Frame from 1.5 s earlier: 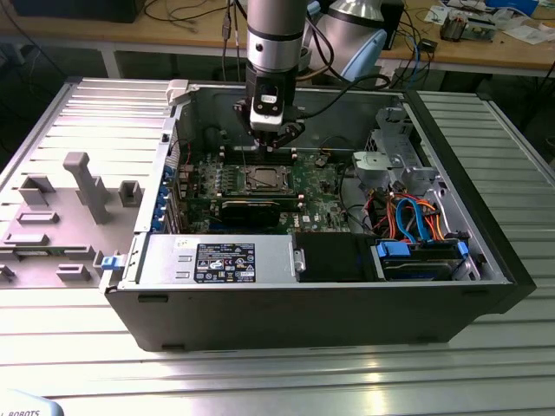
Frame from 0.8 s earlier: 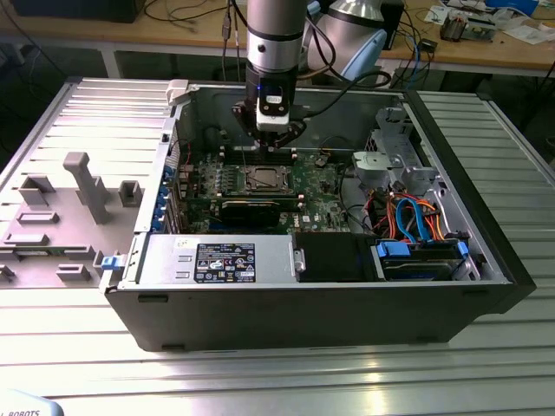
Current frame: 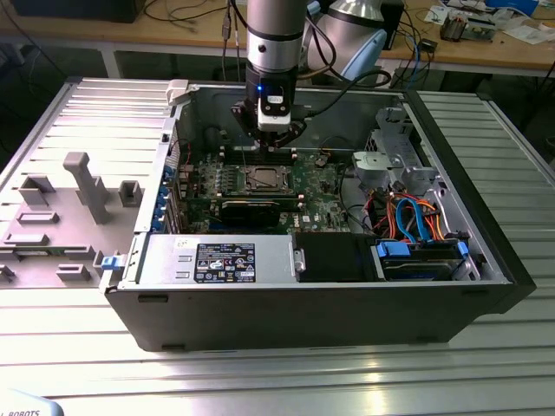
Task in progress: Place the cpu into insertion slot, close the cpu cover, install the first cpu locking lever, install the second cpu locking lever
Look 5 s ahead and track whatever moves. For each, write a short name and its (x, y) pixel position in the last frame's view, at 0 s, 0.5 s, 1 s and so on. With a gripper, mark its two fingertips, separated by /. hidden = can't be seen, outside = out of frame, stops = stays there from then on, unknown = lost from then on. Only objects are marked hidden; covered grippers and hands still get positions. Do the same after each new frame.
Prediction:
gripper: (264, 169)/(264, 169) (264, 169)/(264, 169) (264, 167)/(264, 167) (265, 165)/(264, 165) (266, 165)/(266, 165) (276, 165)/(276, 165) (277, 165)/(276, 165) (277, 165)/(276, 165) (277, 165)/(276, 165) (276, 164)/(275, 164) (269, 164)/(269, 164)

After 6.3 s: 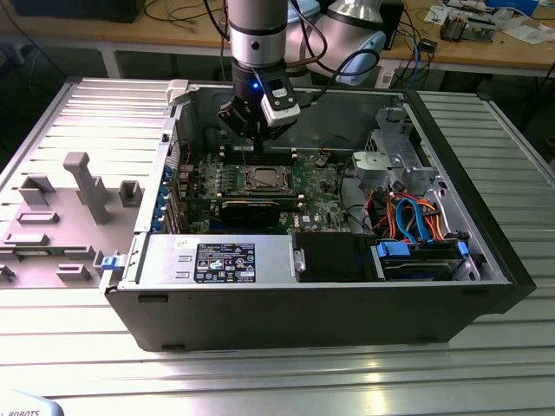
gripper: (257, 164)/(257, 164) (257, 164)/(257, 164) (257, 164)/(257, 164) (256, 164)/(256, 164) (255, 163)/(255, 163) (254, 163)/(254, 163) (249, 163)/(249, 163) (245, 163)/(245, 163) (239, 163)/(239, 163) stops

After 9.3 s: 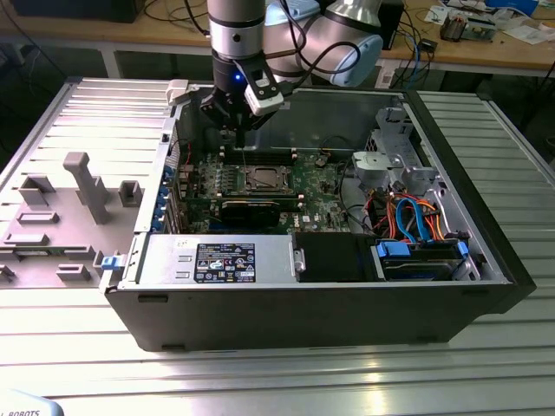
thin metal CPU locking lever: (243, 153) (243, 153) (243, 153) (243, 153) (244, 153) (244, 153) (244, 153) (247, 153) (251, 155) (255, 156) (259, 157)

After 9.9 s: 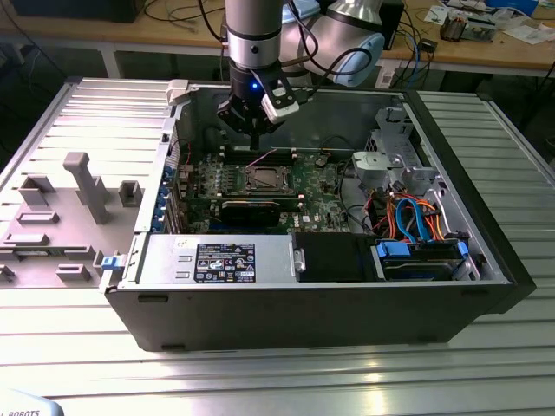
gripper: (253, 157)/(253, 157) (254, 157)/(254, 157) (256, 158)/(255, 158) (259, 160)/(258, 160) stops

